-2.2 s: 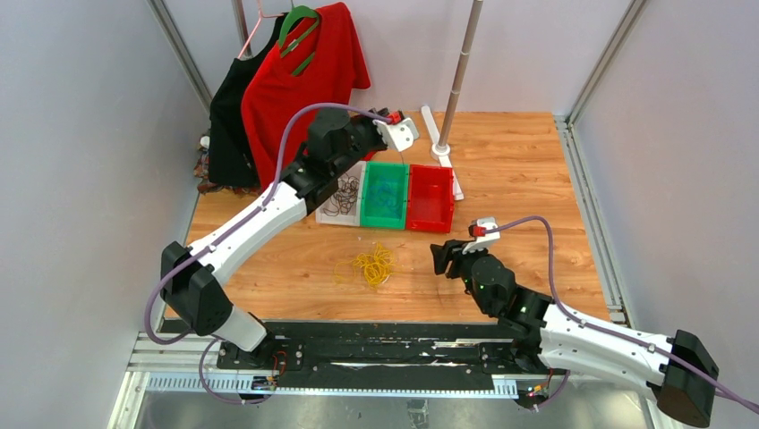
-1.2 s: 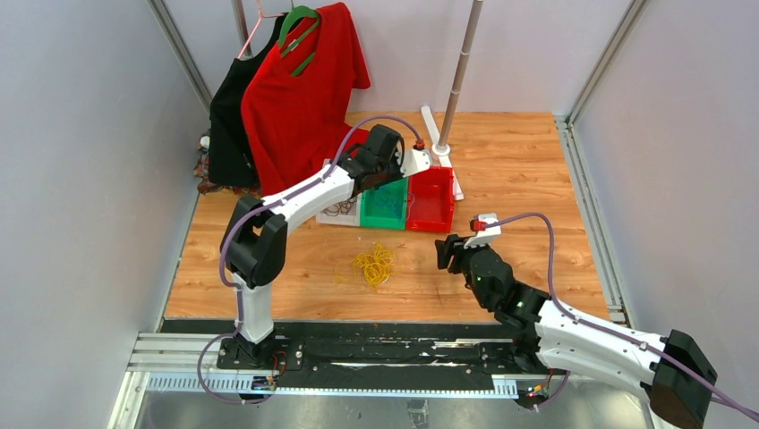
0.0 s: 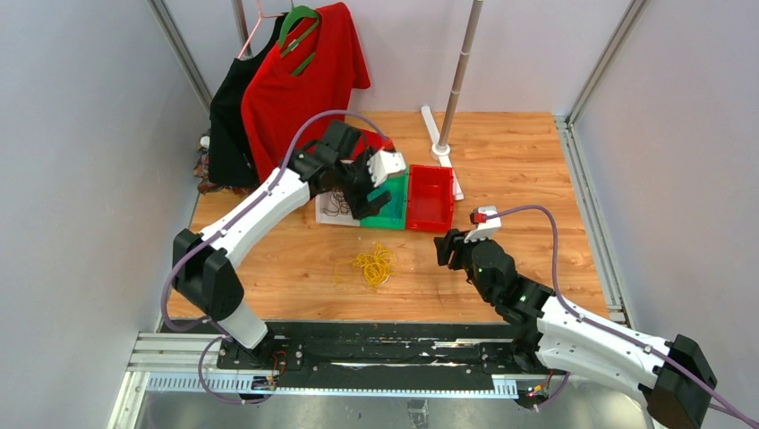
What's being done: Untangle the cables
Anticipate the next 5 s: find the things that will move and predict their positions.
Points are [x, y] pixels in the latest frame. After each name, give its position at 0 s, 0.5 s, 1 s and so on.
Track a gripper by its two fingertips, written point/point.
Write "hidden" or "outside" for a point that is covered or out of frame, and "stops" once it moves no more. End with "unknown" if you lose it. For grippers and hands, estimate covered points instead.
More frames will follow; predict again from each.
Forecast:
yellow cable: [375, 265] [375, 265] [375, 265] [373, 266] [370, 261] [368, 252] [373, 232] [355, 197] [335, 157] [313, 144] [322, 179]
yellow cable: [375, 265] [375, 265] [375, 265] [373, 267] [370, 263] [368, 256] [370, 241] [373, 248] [381, 255] [381, 256] [366, 272]
yellow cable: [372, 267] [372, 267] [372, 267] [371, 268] [368, 265] [367, 259] [369, 244] [373, 251] [381, 257] [381, 258] [366, 272]
robot's left gripper: [370, 184]/[379, 213] [372, 241]/[382, 256] [376, 239]/[384, 250] [378, 252]/[378, 252] [373, 246]/[373, 246] [374, 239]/[374, 239] [375, 211]/[375, 212] [363, 155]/[363, 155] [291, 43]/[291, 43] outside [310, 115]/[311, 115]
robot's right gripper: [436, 237]/[455, 234] [437, 239]/[455, 237] [435, 240]/[453, 237] [429, 242]/[447, 238] [394, 246]/[413, 232] [365, 255]/[380, 238] [363, 253]/[371, 246] [372, 264]/[378, 260] [383, 270]/[389, 268] [387, 268]/[399, 265] [397, 248]/[397, 248]

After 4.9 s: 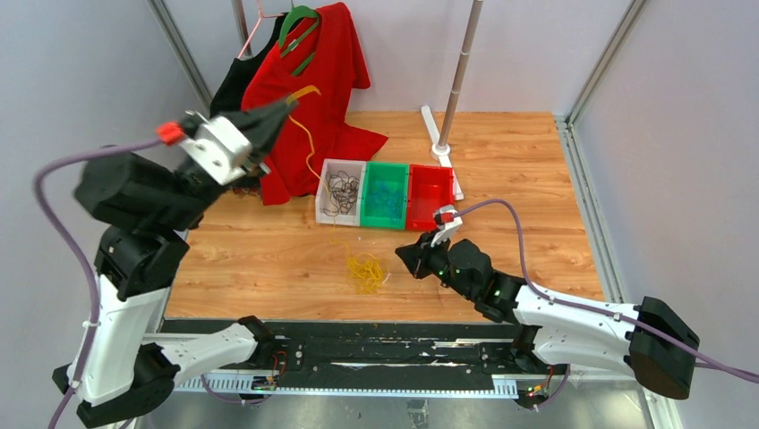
yellow cable: [321, 178] [338, 219] [355, 257] [362, 259] [360, 262] [362, 257] [374, 246] [384, 239] [409, 240] [392, 252] [358, 263]
yellow cable: [366, 273] [360, 265] [355, 257] [362, 259] [360, 263] [371, 260] [397, 250] [421, 242] [431, 243] [394, 256] [359, 266]
yellow cable: [366, 273] [360, 266] [355, 260] [362, 262] [360, 265] [371, 262] [397, 253] [421, 247] [434, 251] [394, 266] [353, 278]
robot's left gripper: [300, 96]/[301, 96] [316, 189]/[317, 189] [306, 245]/[310, 272] [347, 243]/[345, 269] [351, 248]/[352, 269] [340, 250]/[340, 250] [311, 235]/[311, 235] [265, 214]/[265, 214] [255, 235]/[262, 262] [318, 213]/[322, 257] [351, 227]/[345, 260]
robot's right gripper: [396, 250]/[398, 249] [380, 264]/[396, 257] [370, 260]/[371, 260] [369, 257]/[373, 255] [360, 253]/[369, 249] [371, 249]/[372, 249] [407, 241]/[407, 241] [471, 237]/[472, 237] [473, 222]/[474, 222] [396, 235]/[396, 234] [365, 238]/[366, 237]

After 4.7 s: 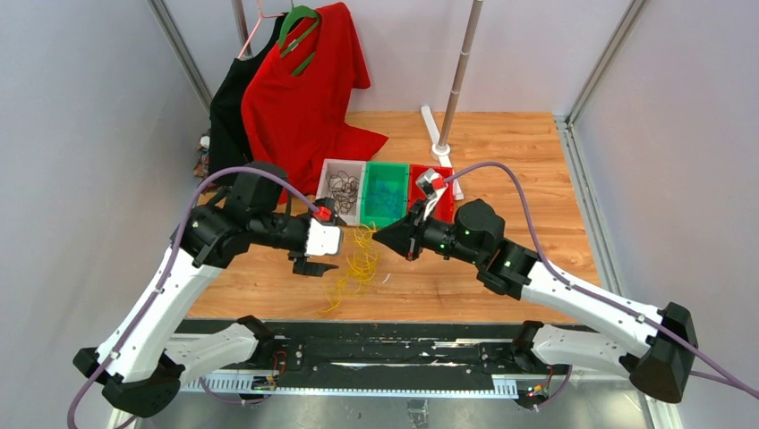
yellow cable: [357, 263] [359, 262] [360, 260] [358, 247] [356, 235] [358, 229] [362, 224] [305, 201] [279, 199] [345, 210] [310, 210]
yellow cable: [358, 265] [360, 267] [360, 266] [357, 254] [355, 242] [363, 243] [376, 244] [326, 236] [272, 242] [379, 253] [304, 255]
yellow cable: [351, 277] [355, 279] [358, 278] [354, 268] [351, 258] [360, 256] [374, 253] [322, 242] [263, 246] [379, 258] [299, 262]
robot's left gripper: [346, 226]/[340, 266] [350, 237]/[348, 248] [346, 230]/[346, 230] [346, 210]/[346, 210] [345, 205]/[345, 206] [344, 209]/[344, 209] [322, 180]/[322, 180] [278, 129]/[278, 129] [287, 130]/[287, 130] [305, 151]/[305, 151] [327, 147]/[327, 147]
robot's right gripper: [373, 235]/[374, 235] [362, 236]/[362, 236] [363, 233]/[366, 230] [358, 248]/[374, 232] [358, 236]/[376, 225] [366, 231]/[377, 224] [396, 229]/[397, 229] [447, 237]/[456, 237] [398, 227]/[421, 216] [327, 227]/[342, 199] [298, 215]/[311, 194]

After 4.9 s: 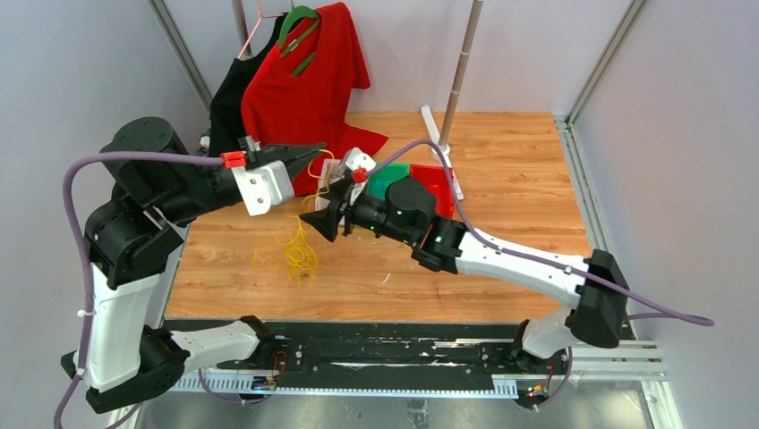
yellow cable: [308, 213] [327, 183] [329, 165] [334, 111] [376, 151] [413, 191] [421, 196] [432, 189] [433, 189] [429, 195] [429, 203]
yellow cable: [300, 255] [341, 261] [338, 264] stops
yellow cable: [294, 262] [339, 267] stops
robot's left gripper: [327, 148]/[327, 148] [320, 146]/[320, 147] [315, 109]/[315, 110] [286, 38]/[286, 39] [339, 90]/[339, 90] [404, 132]/[404, 132] [433, 128]/[433, 128] [436, 124]/[436, 124] [439, 125]/[439, 125] [439, 152]/[439, 152] [435, 187]/[435, 187]
robot's right gripper: [300, 216]/[314, 194] [299, 206]/[307, 197] [348, 260]/[353, 256] [355, 259]/[373, 249] [381, 222]/[405, 212] [466, 191]/[491, 195] [478, 196]/[502, 201] [483, 199]/[506, 205] [483, 201]/[505, 207] [484, 202]/[506, 208] [490, 202]/[511, 208]

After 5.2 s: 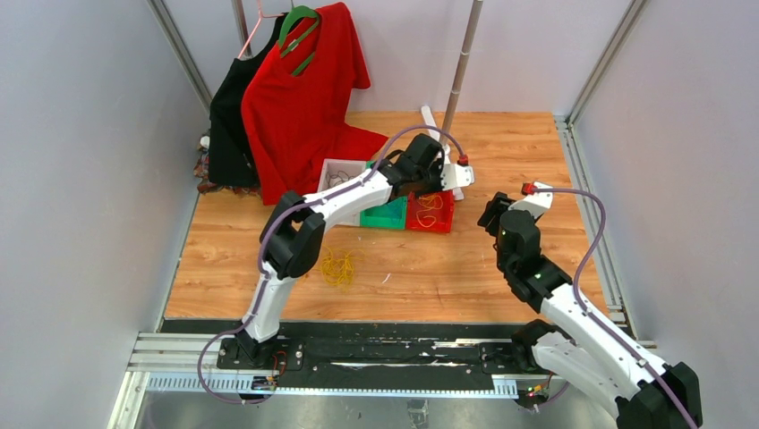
yellow cable: [337, 268] [337, 268] [337, 268] [337, 268] [337, 269] [338, 268] [351, 243] [364, 227] [373, 264] [375, 255] [378, 230]
yellow cable: [336, 268] [336, 268] [336, 268] [336, 268] [336, 269] [338, 270] [349, 251] [362, 240] [376, 274] [376, 271] [382, 269]
robot's left gripper: [433, 183]/[433, 183] [437, 176]/[437, 176] [430, 168]/[434, 197] [383, 165]/[389, 202] [319, 243]/[315, 271] [326, 244]/[318, 259] [328, 235]/[328, 235] [348, 213]/[348, 213] [362, 224]/[362, 224] [366, 218]/[366, 218] [377, 206]/[377, 206]
robot's right gripper: [491, 202]/[512, 209] [487, 207]/[508, 213] [491, 205]/[511, 212] [486, 203]/[508, 210] [465, 211]/[485, 215] [463, 211]/[479, 214] [460, 210]/[474, 212] [413, 213]/[433, 206] [380, 232]/[395, 214] [371, 229]/[387, 214] [354, 233]/[367, 220]

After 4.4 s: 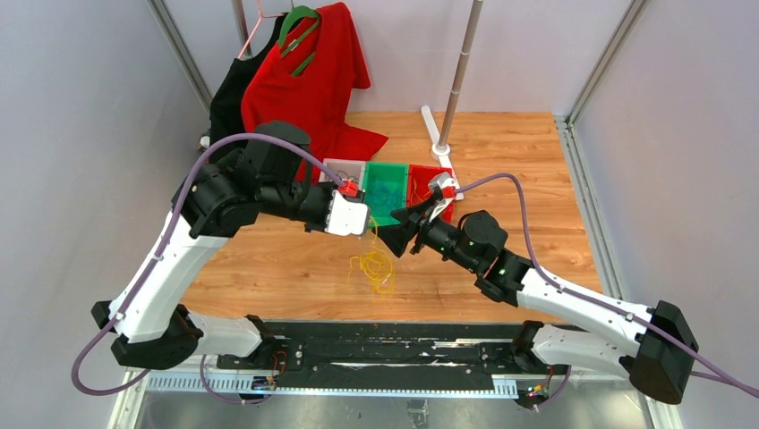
yellow cable: [375, 258] [378, 233] [381, 197] [378, 150] [373, 146] [364, 134] [309, 114] [258, 116] [326, 152] [393, 185] [440, 159]
yellow cable: [375, 271] [381, 269] [385, 272] [374, 288] [367, 279] [364, 274] [364, 274] hidden hidden [364, 274] [364, 274]
robot's left gripper: [365, 218]/[365, 219] [375, 209]/[375, 209] [378, 162]/[378, 162] [340, 90]/[340, 90] [350, 97]/[350, 97] [344, 90]/[344, 90] [281, 36]/[281, 36] outside [311, 84]/[311, 85] [400, 122]/[400, 123] [438, 101]/[438, 101]
robot's right gripper: [373, 228]/[389, 213] [356, 232]/[369, 219] [372, 248]/[384, 241] [386, 267]/[398, 263] [373, 246]/[391, 230] [344, 242]/[360, 228] [345, 259]/[352, 255] [343, 270]/[354, 263] [344, 243]/[361, 231] [390, 211]/[410, 204] [447, 199]/[469, 200]

